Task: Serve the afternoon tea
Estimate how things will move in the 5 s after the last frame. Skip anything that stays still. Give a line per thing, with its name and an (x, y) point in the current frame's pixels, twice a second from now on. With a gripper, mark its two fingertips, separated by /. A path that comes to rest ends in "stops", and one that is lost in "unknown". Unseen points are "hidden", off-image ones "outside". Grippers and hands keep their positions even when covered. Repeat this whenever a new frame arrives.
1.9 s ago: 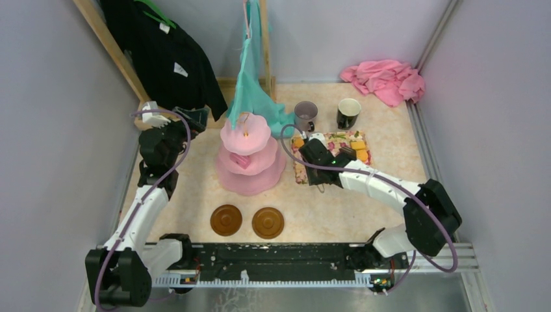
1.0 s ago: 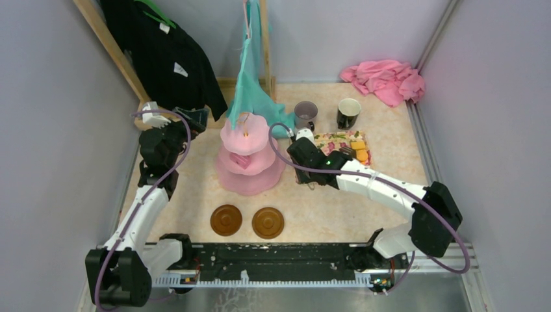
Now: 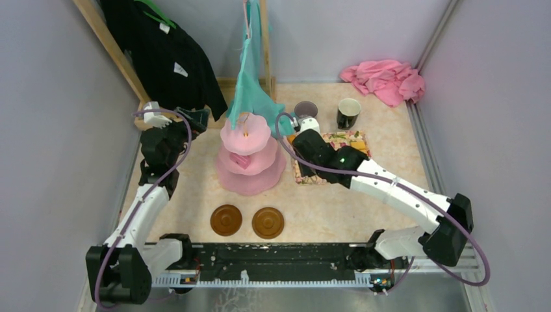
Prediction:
round orange pastry: (293, 139) (282, 125) hidden hidden hidden hidden hidden (251, 129) (253, 128) stops
pink-tipped metal tongs: (303, 160) (294, 147) hidden (271, 143) (270, 144) (269, 144) (269, 144) (268, 145) hidden hidden hidden
robot's right gripper: (302, 165)/(309, 162) (294, 152)/(301, 149) (280, 147)/(287, 143) (272, 146)/(279, 143) (269, 148)/(276, 144) (269, 147)/(275, 143) (268, 147)/(276, 143) (267, 148)/(275, 144) (267, 148)/(275, 143) (269, 145)/(277, 140) (273, 146)/(281, 142)

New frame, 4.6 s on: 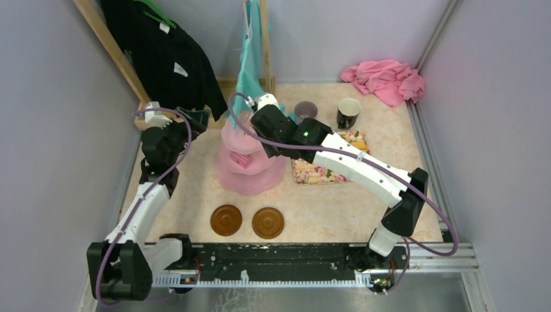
robot's right gripper: (269, 146)/(278, 141) (274, 146)/(282, 142) (281, 149)/(288, 145) (299, 153)/(307, 150) (326, 163)/(334, 162) (339, 163)/(348, 163) (333, 165)/(343, 165) (315, 162)/(326, 160) (314, 162)/(324, 160) (312, 165)/(321, 163) (313, 166)/(319, 164)

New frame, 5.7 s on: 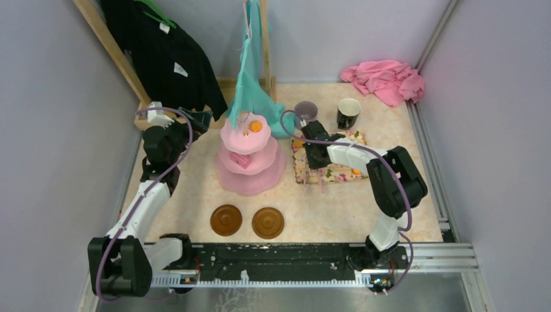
pink-tipped metal tongs: (313, 172) (310, 174) (302, 183) (286, 205) (273, 217) (270, 219) (271, 218) stops
robot's right gripper: (315, 167)/(316, 167) (316, 161)/(316, 161) (307, 171)/(307, 171) (302, 198)/(302, 198) (287, 211)/(288, 211) (274, 200)/(282, 207) (270, 192)/(281, 189) (268, 200)/(275, 189) (268, 210)/(273, 198) (269, 211)/(272, 201) (271, 210)/(273, 205)

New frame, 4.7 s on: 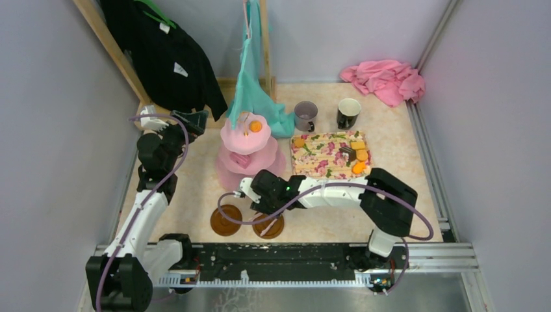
pink-tipped metal tongs: (271, 216) (274, 213) (276, 210) (280, 203) (289, 203) stops
robot's right gripper: (270, 212)/(272, 203) (271, 208)/(272, 206) (274, 201)/(275, 201) (279, 192)/(279, 191) (292, 192)/(293, 192) (296, 196)/(297, 196) (294, 195)/(297, 193) (293, 194)/(299, 190) (284, 205)/(305, 193) (286, 210)/(305, 198) (289, 210)/(303, 200)

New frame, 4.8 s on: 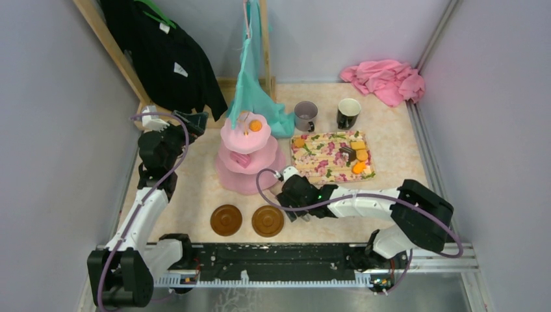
pink-tipped metal tongs: (291, 204) (291, 203) (296, 207) (303, 207) (315, 199) (331, 189) (347, 181) (351, 175) (352, 171) stops
robot's right gripper: (289, 211)/(304, 200) (292, 208)/(298, 203) (296, 212)/(303, 207) (301, 211)/(307, 208) (309, 201)/(315, 199) (332, 188)/(340, 188) (345, 185)/(353, 185) (347, 177)/(355, 178) (349, 174)/(357, 175) stops

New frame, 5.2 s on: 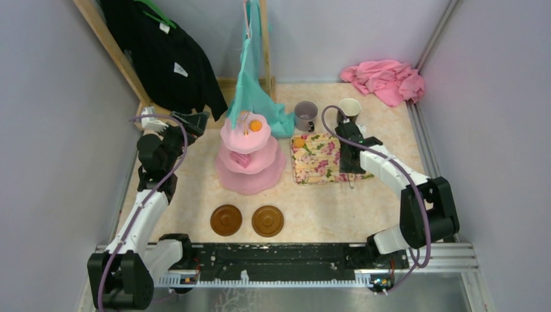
pink-tipped metal tongs: (352, 167) (352, 166) (351, 165) (341, 166) (314, 165) (293, 170) (281, 171) (274, 170) (271, 171) (274, 182) (280, 199)
robot's right gripper: (348, 171)/(357, 171) (349, 170)/(356, 171) (349, 169)/(355, 170) (338, 170)/(344, 170) (310, 166)/(316, 164) (294, 171)/(300, 170) (283, 171)/(289, 169) (275, 171)/(281, 169) (273, 172)/(278, 170) (268, 172)/(280, 168) (272, 176)/(283, 171)

